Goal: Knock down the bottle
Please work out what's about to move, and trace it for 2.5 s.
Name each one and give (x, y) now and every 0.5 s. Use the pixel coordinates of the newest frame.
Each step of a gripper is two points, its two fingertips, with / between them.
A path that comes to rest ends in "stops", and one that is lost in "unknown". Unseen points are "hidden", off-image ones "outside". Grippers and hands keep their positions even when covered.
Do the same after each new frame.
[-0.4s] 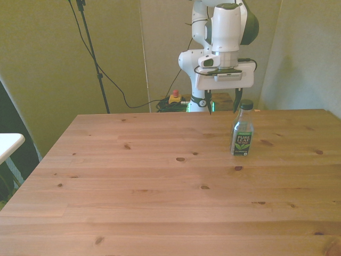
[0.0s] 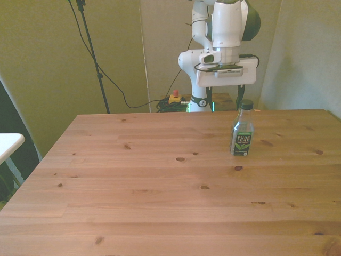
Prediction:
gripper: (213, 109)/(235, 108) (231, 102)/(252, 101) (241, 106)/(253, 106) (242, 108)/(244, 108) (241, 108)/(241, 108) (252, 123)/(252, 123)

